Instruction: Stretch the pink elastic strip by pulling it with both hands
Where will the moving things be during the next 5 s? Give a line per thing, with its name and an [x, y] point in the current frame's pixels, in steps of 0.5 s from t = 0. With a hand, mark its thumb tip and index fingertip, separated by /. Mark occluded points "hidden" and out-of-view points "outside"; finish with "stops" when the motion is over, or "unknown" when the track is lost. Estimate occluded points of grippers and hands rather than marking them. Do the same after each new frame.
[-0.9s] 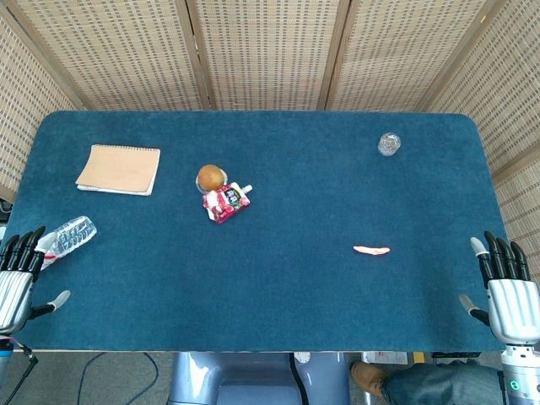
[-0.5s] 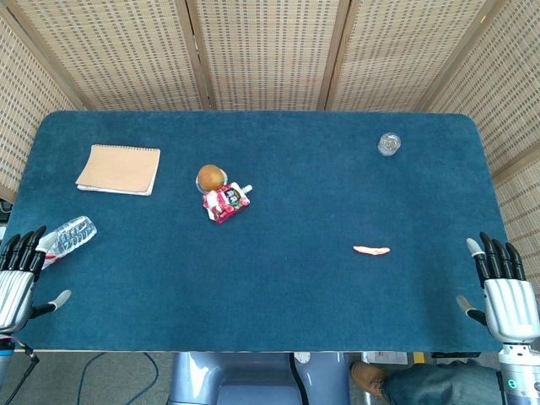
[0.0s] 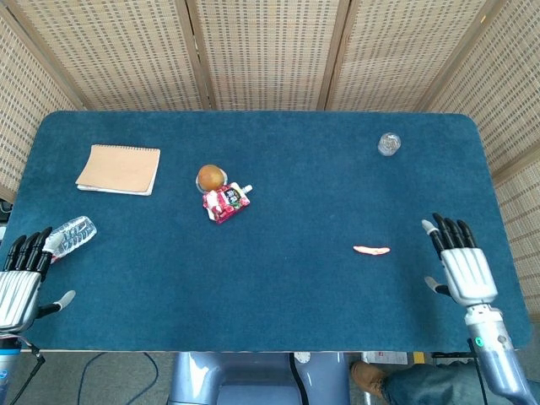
pink elastic strip: [371, 250] [371, 250] [371, 250] [371, 250] [371, 250] [371, 251] [358, 251] [318, 251] [260, 251] [245, 256] [246, 256]
left hand: [73, 292]/[62, 235] [78, 288]/[69, 230] [80, 288]/[70, 230] [81, 289]/[73, 231] [82, 289]/[73, 231] [83, 289]/[74, 232] [84, 289]/[78, 233] [121, 274]/[132, 224] [191, 263]/[207, 234] [219, 262]/[231, 241] [232, 263]/[242, 246]
right hand: [426, 278]/[424, 222] [382, 267]/[375, 234] [370, 264]/[367, 243] [376, 259]/[375, 245] [376, 257]/[375, 246] [377, 256]/[376, 249] [363, 256]/[363, 249] [324, 255]/[323, 247] [267, 256]/[266, 249] [251, 261]/[250, 252] [251, 261]/[249, 253]

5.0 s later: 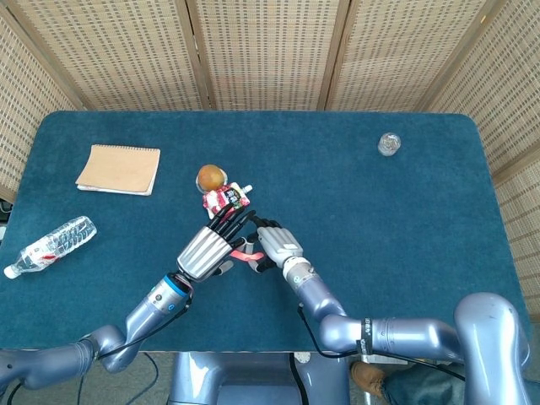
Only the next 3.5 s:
pink elastic strip: [246, 256] [246, 255] [246, 255] [248, 256] [250, 255] [247, 247] [241, 231] [236, 219]
left hand: [232, 263]/[242, 246] [234, 256]/[241, 246] [234, 256]/[241, 246] [236, 255]/[242, 246] [237, 254]/[242, 246] [226, 247]/[230, 240] [198, 229]/[200, 221] [175, 215]/[177, 207]
right hand: [251, 261]/[249, 253] [251, 260]/[250, 252] [251, 260]/[250, 253] [252, 261]/[250, 254] [254, 260]/[252, 252] [262, 252]/[261, 245] [280, 240]/[280, 232] [294, 230]/[294, 223]

